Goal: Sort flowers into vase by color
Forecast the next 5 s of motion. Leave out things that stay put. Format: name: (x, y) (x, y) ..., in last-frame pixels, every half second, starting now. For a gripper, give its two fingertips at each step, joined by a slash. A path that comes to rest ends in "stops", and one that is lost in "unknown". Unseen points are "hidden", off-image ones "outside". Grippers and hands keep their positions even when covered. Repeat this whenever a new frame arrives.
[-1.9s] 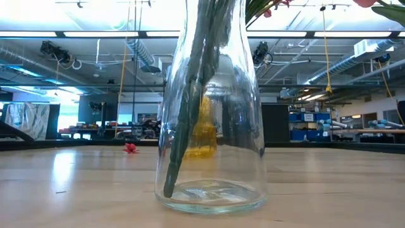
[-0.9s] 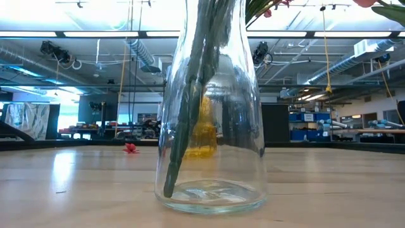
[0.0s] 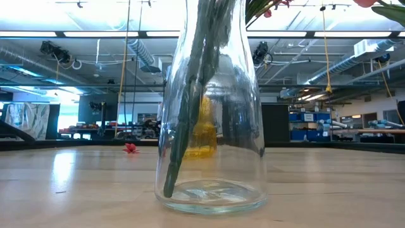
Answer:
clear glass vase: (212, 109) (212, 109) (212, 109) (212, 109) (212, 109) (212, 109) (211, 108) (204, 108) stops
flower with thick green stem: hidden hidden hidden hidden hidden hidden hidden (206, 13) (211, 33) (215, 54) (208, 100)

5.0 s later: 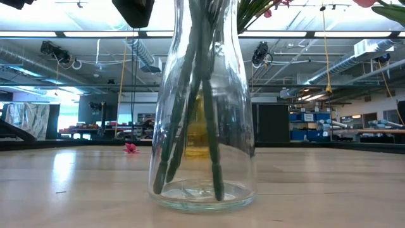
robot's left gripper: outside outside outside (123, 17)/outside (108, 45)/(100, 10) (96, 69)/(91, 41) (90, 84)/(85, 63) (90, 85)/(85, 63) (91, 84)/(86, 63) (90, 84)/(85, 63) (85, 86)/(76, 63)

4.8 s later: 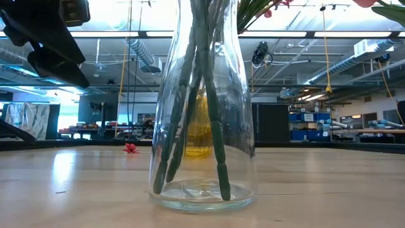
robot's left gripper: (87, 86)/(82, 62) (85, 86)/(75, 63) (85, 86)/(75, 63) (86, 85)/(73, 65) (86, 85)/(73, 65) (87, 85)/(74, 65) (88, 85)/(74, 65) (89, 84)/(76, 65) (91, 83)/(79, 65) (107, 69)/(103, 46) (113, 59)/(111, 29)

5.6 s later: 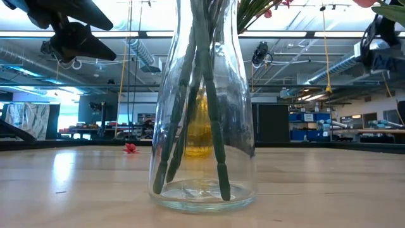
robot's left gripper: (115, 57)/(111, 28) (115, 57)/(111, 27) (116, 64)/(112, 37) (121, 77)/(119, 53) (121, 77)/(119, 54) (121, 78)/(117, 56) (121, 78)/(117, 57) (121, 77)/(119, 54) (126, 71)/(128, 40) (127, 70)/(130, 39) (123, 77)/(124, 52)

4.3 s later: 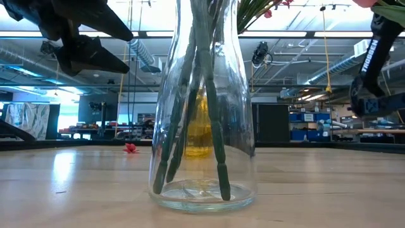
robot's left gripper: (127, 70)/(130, 39) (125, 73)/(128, 45) (120, 80)/(121, 59) (121, 80)/(122, 57) stops

